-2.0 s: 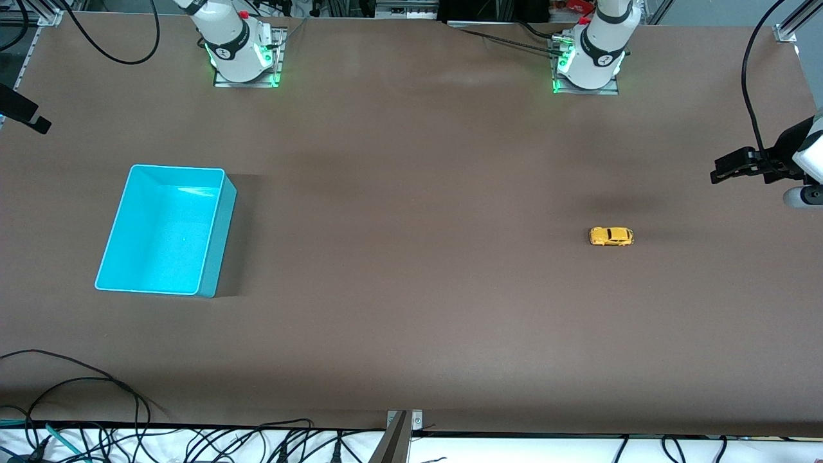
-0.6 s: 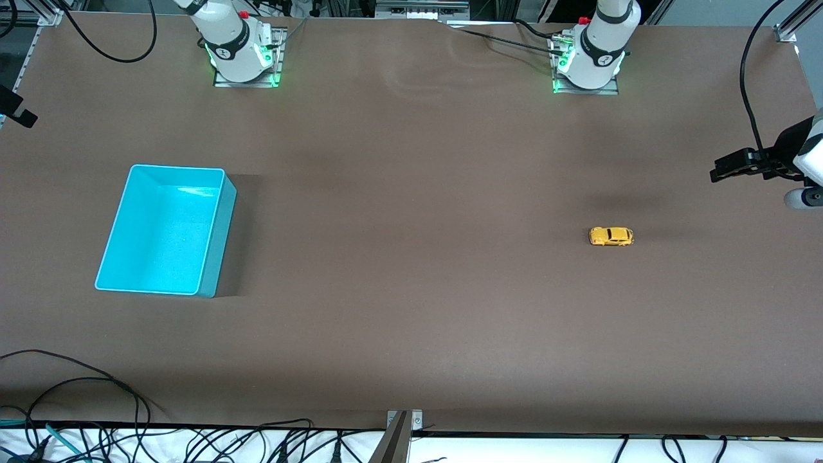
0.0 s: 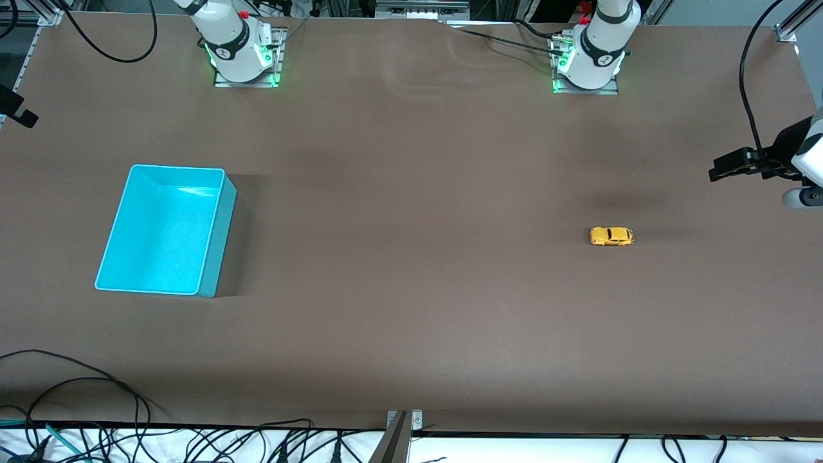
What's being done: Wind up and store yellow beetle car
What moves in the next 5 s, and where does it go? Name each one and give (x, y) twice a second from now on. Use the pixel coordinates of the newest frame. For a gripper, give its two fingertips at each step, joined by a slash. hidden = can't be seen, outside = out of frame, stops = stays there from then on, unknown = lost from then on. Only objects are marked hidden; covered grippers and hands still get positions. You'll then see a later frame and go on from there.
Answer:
robot's left gripper: (712, 176)/(760, 174) (711, 174)/(759, 174) (715, 183)/(757, 168) (728, 206)/(754, 174) (699, 232)/(703, 193) (666, 240)/(663, 203) (646, 242)/(639, 208) (623, 243)/(616, 211) (609, 243)/(609, 211) (616, 244)/(615, 213) (616, 248)/(615, 218)
robot's right gripper: outside/(32, 123) outside/(24, 122) outside/(22, 122) outside/(22, 122) outside/(21, 121) stops

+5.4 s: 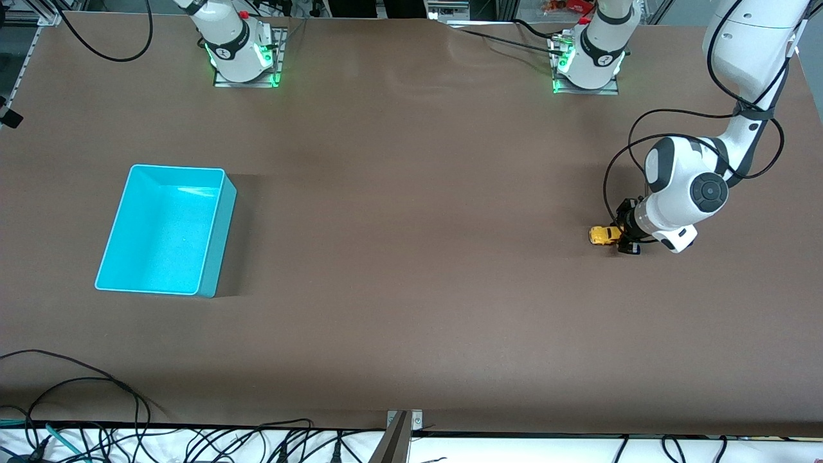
yellow beetle toy car: (611, 235) (611, 235) (623, 235) (637, 235) (646, 235) (652, 235) (652, 235) (619, 235) (520, 234) (412, 231) (311, 229)
robot's left gripper: (613, 244)/(612, 226) (613, 243)/(612, 228) (624, 243)/(623, 228) (640, 243)/(639, 228) (649, 244)/(648, 228) (656, 244)/(655, 228) (656, 244)/(655, 228) (657, 251)/(656, 222) (658, 253)/(656, 222) (666, 251)/(671, 219) (695, 243)/(713, 210)

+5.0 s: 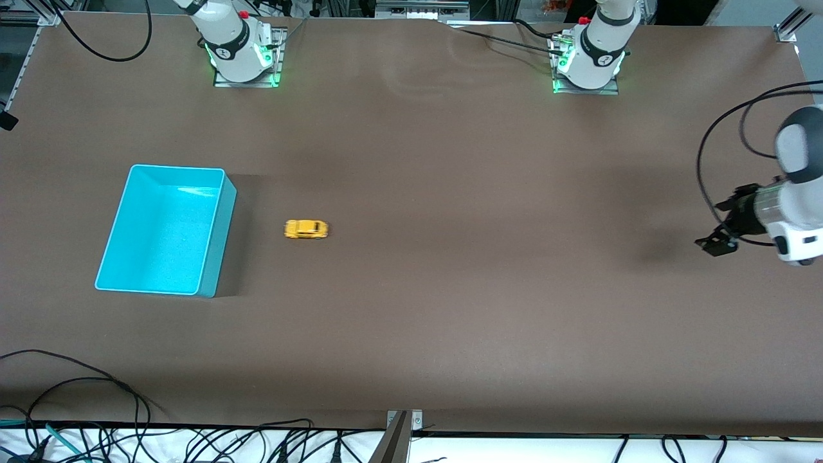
yellow beetle toy car: (306, 229) (276, 229) (267, 229) stops
robot's left gripper: (697, 242)/(716, 209) (724, 238)/(752, 209) (735, 229)/(776, 210) (738, 213)/(786, 207) (741, 209)/(791, 203) (736, 204)/(785, 201) (741, 202)/(790, 198) stops
robot's right gripper: outside/(13, 125) outside/(13, 125) outside/(13, 125) outside/(25, 127) (55, 141)/(103, 141) (147, 185)/(193, 180) (210, 229)/(251, 224) (239, 233)/(275, 228) (237, 224)/(270, 222) (265, 222)/(298, 211) (307, 214)/(328, 188)

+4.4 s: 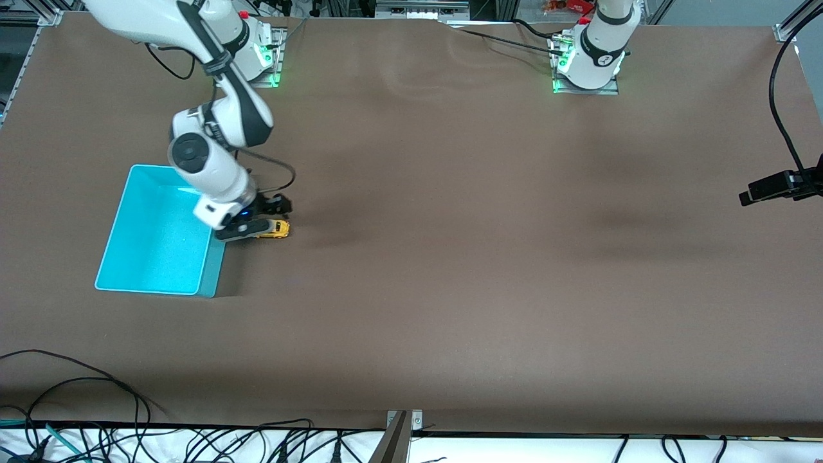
yellow beetle toy car: (267, 229) (267, 229) (267, 229) (267, 229) (267, 229) (270, 231) (273, 233) (267, 229) (245, 213) (221, 211) (199, 221)
robot's right gripper: (250, 224)/(283, 218) (305, 212)/(330, 189) (297, 229)/(309, 199) (285, 245)/(291, 214) (266, 249)/(269, 218) (264, 244)/(266, 222) (263, 245)/(265, 225) (258, 241)/(259, 224) (237, 225)/(239, 205) (182, 224)/(183, 203) (157, 235)/(156, 216)

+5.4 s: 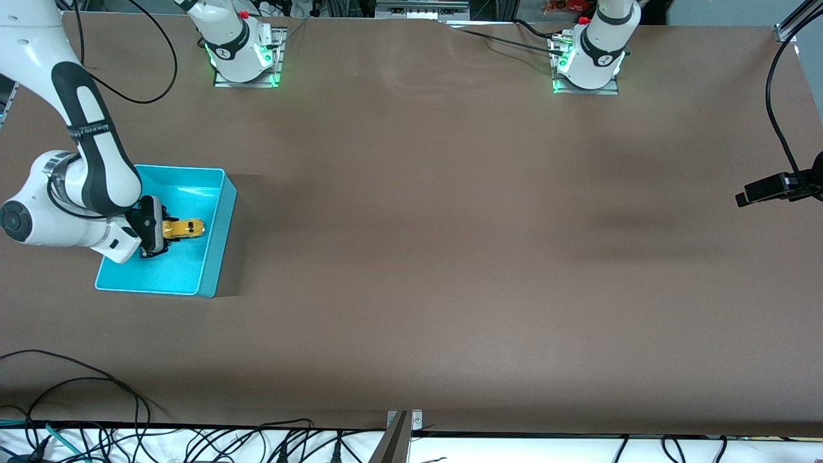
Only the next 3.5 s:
robot's right gripper: (174, 240)/(173, 221) (168, 251)/(170, 217) (141, 236)/(158, 201) (142, 192)/(180, 171) (112, 171)/(160, 162) (76, 185)/(130, 178) (71, 188)/(124, 183) (76, 183)/(128, 179)

